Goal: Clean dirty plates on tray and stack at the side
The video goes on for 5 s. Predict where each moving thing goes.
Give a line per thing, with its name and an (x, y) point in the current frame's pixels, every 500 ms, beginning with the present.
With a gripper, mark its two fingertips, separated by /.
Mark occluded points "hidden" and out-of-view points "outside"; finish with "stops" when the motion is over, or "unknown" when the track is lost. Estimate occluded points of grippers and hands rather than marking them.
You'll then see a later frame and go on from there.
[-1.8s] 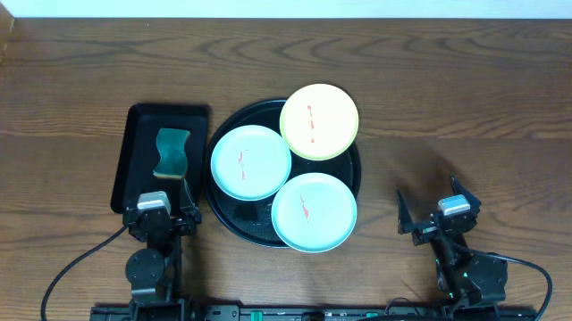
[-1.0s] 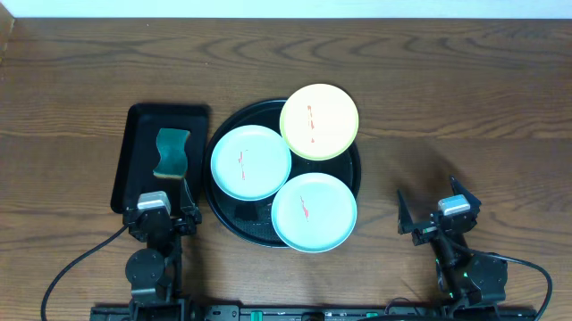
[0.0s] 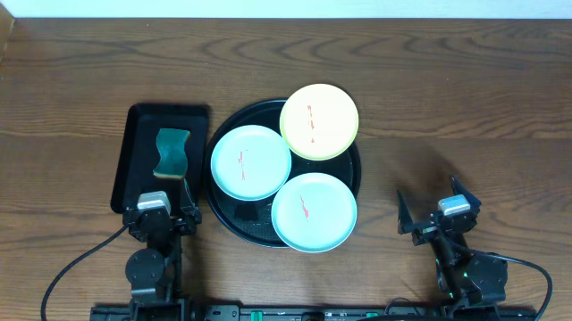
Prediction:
robot's left gripper: (145, 187)/(183, 181) (145, 187)/(183, 181) (147, 186)/(185, 181) (145, 169)/(185, 166) (140, 148)/(182, 144) (158, 139)/(196, 134) (154, 144)/(191, 137) (128, 145)/(166, 135) (122, 143)/(160, 132) (126, 144)/(163, 134) (144, 151)/(175, 146)
robot's right gripper: (399, 190)/(447, 177) (399, 190)/(447, 177) (401, 187)/(450, 174) (410, 177)/(464, 164) (405, 131)/(458, 116) (369, 103)/(397, 97) (303, 137)/(328, 136) (287, 156)/(301, 156) (288, 161)/(297, 161) (289, 162)/(289, 162) (288, 161)/(288, 161)

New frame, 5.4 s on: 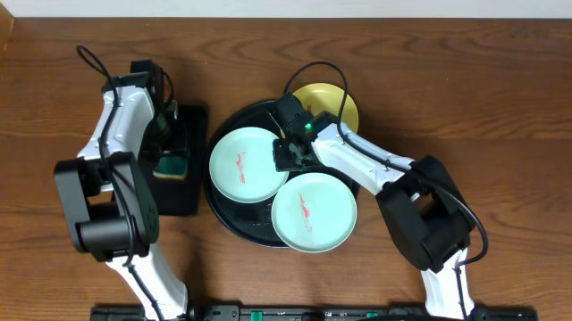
green and yellow sponge: (172, 152) (172, 154) (183, 143) (194, 131) (227, 152) (245, 166) (239, 166) (239, 166) (241, 161) (215, 147) (179, 145)
light blue plate: (314, 212) (314, 212) (314, 212) (314, 212) (314, 212) (314, 212) (314, 212) (318, 210) (324, 207) stops
robot's left gripper: (158, 158)/(183, 156) (167, 155)/(181, 154) (173, 153)/(175, 153) (186, 127)/(187, 126) (230, 152)/(232, 152) (242, 162)/(244, 162) (237, 160)/(238, 159) (235, 169)/(237, 169) (246, 160)/(248, 160) (216, 128)/(218, 128) (143, 135)/(145, 134)

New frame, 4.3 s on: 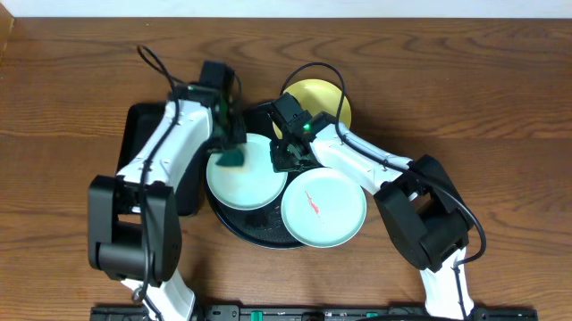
green and yellow sponge: (230, 148) (193, 146) (157, 144) (142, 143) stops
light blue plate: (247, 172) (247, 171) (247, 171) (249, 156) (248, 132) (255, 115) (274, 107) (292, 99) (408, 102) (425, 136) (418, 148)
robot's left gripper: (228, 144)/(229, 143) (169, 126)/(171, 125) (135, 137)/(136, 136) stops
robot's right gripper: (284, 162)/(284, 162) (283, 161)/(283, 161) (281, 160)/(281, 160) (288, 136)/(288, 136) (285, 116)/(285, 116) (274, 112)/(274, 112) (278, 110)/(278, 110) (315, 91)/(315, 91) (473, 105)/(473, 105) (465, 150)/(465, 150) (456, 158)/(456, 158)

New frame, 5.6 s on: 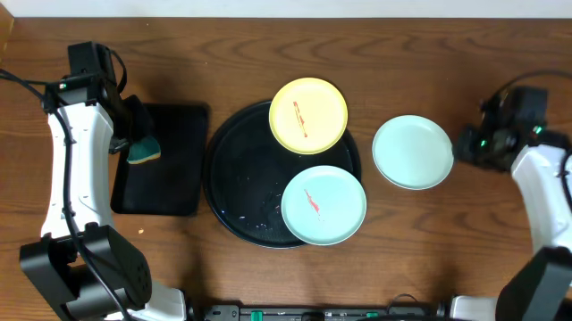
green and yellow sponge: (141, 142) (141, 142) (141, 142) (141, 142) (142, 142) (143, 142) (144, 142) (153, 141) (194, 149) (237, 173) (245, 183)
light blue plate: (324, 205) (324, 205) (324, 205) (314, 199) (275, 186) (265, 189) (265, 189) (264, 188) (261, 185) stops
robot's left gripper: (134, 136)/(136, 135) (134, 136)/(136, 135) (134, 136)/(136, 135) (134, 135)/(136, 134) (136, 135)/(138, 134) (137, 135)/(138, 134) (137, 135)/(138, 134) (146, 133)/(148, 132) (193, 145)/(195, 144) (237, 170)/(238, 169) (245, 181)/(247, 180)
robot's right gripper: (453, 144)/(463, 147) (377, 175)/(388, 176) (360, 201)/(372, 201) (355, 194)/(355, 194) (305, 183)/(305, 183) (301, 183)/(306, 183) (295, 182)/(304, 180) (297, 171)/(297, 171) stops

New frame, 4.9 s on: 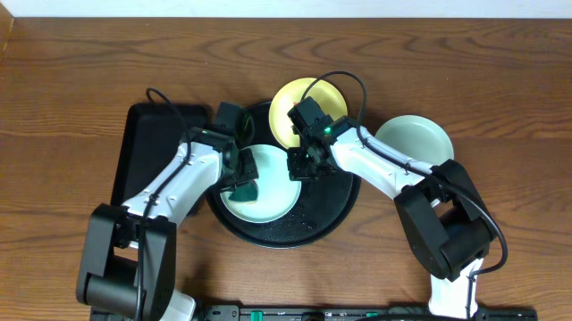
green and yellow sponge: (243, 183) (253, 185) (251, 183) (258, 187) (249, 188) (254, 185) (247, 181) (236, 152) (203, 147) (185, 148) (185, 146)
light blue plate: (260, 184) (260, 184) (260, 184) (260, 184) (260, 184) (260, 184) (260, 183) (260, 183) (260, 183) (260, 183) (273, 167)
robot's left gripper: (241, 180)/(243, 180) (255, 179)/(257, 178) (244, 179)/(246, 178) (263, 185)/(265, 185) (235, 187)/(237, 186) (267, 181)/(269, 181) (236, 178)/(238, 177) (231, 146)/(233, 146) (197, 142)/(199, 141) (179, 142)/(181, 141) (179, 139)/(181, 139)
robot's right gripper: (299, 174)/(299, 174) (299, 174)/(299, 174) (299, 174)/(299, 174) (299, 174)/(299, 174) (299, 174)/(299, 174) (299, 174)/(299, 174) (299, 174)/(299, 174) (299, 174)/(299, 174) (299, 174)/(299, 174) (298, 176)/(298, 176) (311, 151)/(311, 151)

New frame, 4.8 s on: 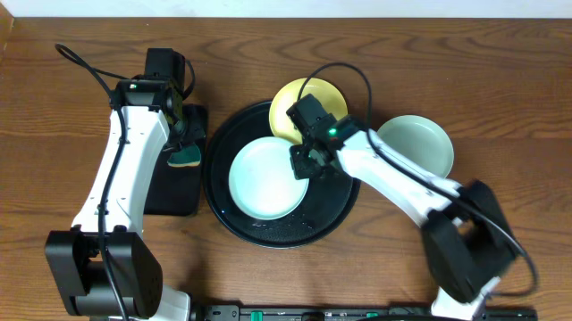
light blue plate: (269, 177) (280, 152) (279, 131) (286, 138) (293, 144) (307, 155) (374, 148) (427, 143) (421, 147) (416, 150) (414, 152)
robot's right gripper: (305, 167)/(305, 167) (318, 139)/(318, 139) (311, 134)/(311, 134) (322, 126)/(322, 126) (322, 141)/(322, 141) (346, 133)/(346, 133) (464, 133)/(464, 133) (466, 161)/(466, 161) (452, 161)/(461, 166) (399, 103)/(414, 105) (341, 96)/(360, 94)

